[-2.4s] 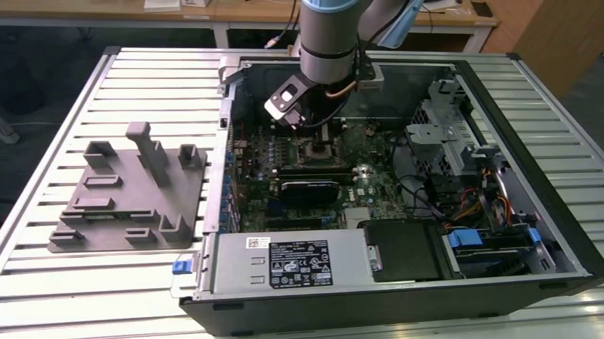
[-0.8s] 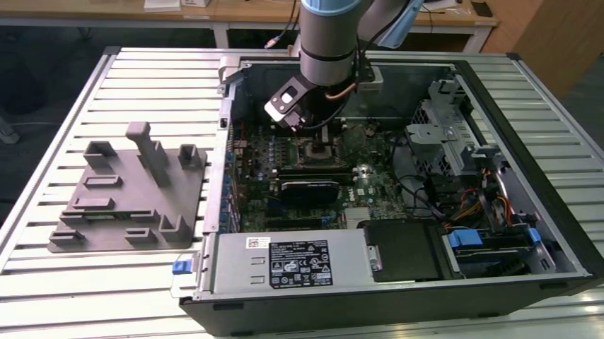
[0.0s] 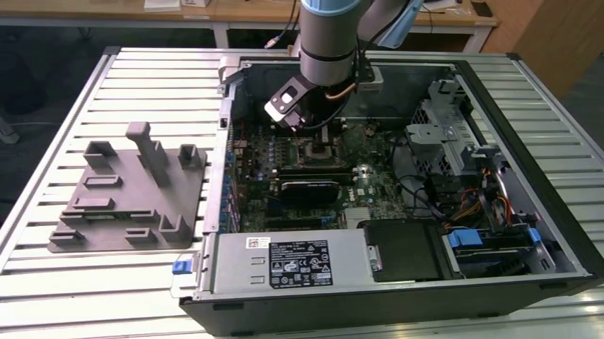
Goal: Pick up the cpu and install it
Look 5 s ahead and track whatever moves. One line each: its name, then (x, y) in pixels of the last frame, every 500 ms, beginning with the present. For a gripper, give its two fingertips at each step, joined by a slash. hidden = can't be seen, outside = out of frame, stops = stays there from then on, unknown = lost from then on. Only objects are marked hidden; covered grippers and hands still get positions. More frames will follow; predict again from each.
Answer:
gripper: (316, 154)/(316, 154) (317, 153)/(317, 153) (317, 150)/(317, 149) (318, 146)/(318, 146) (319, 142)/(319, 141) stops

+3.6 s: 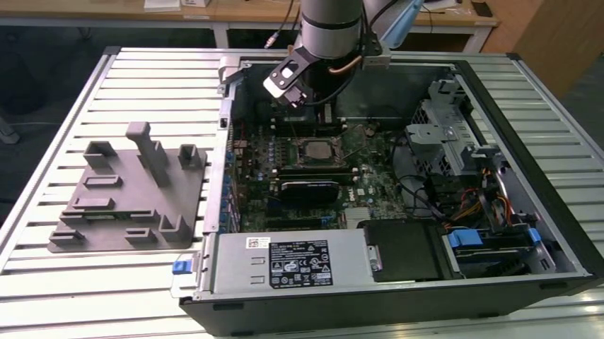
gripper: (320, 139)/(320, 139) (320, 138)/(320, 138) (320, 137)/(320, 137) (321, 137)/(321, 137) (325, 137)/(325, 137) (329, 137)/(329, 137) (332, 137)/(332, 137) (332, 136)/(332, 136) (333, 134)/(333, 133) (333, 134)/(333, 133) (341, 134)/(341, 133)

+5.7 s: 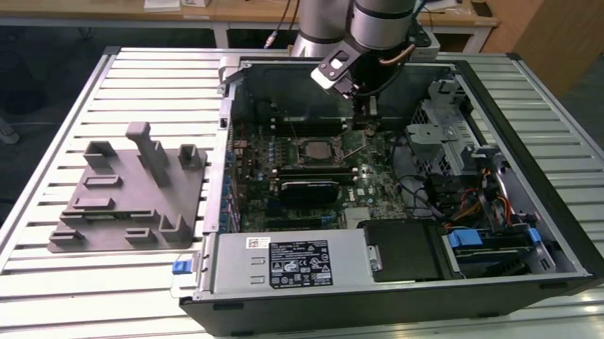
metal CPU socket load plate: (352, 141) (352, 141) (352, 141) (352, 141) (352, 141) (352, 141) (352, 141) (352, 141) (348, 139) (344, 138) (339, 137)
gripper: (355, 133)/(355, 133) (365, 133)/(365, 133) (371, 134)/(371, 133) (372, 135)/(372, 135) (372, 138)/(372, 137) (371, 141)/(371, 140) (371, 141)/(371, 141) (369, 141)/(369, 141) (362, 141)/(362, 141) (354, 141)/(354, 141) (347, 141)/(347, 141)

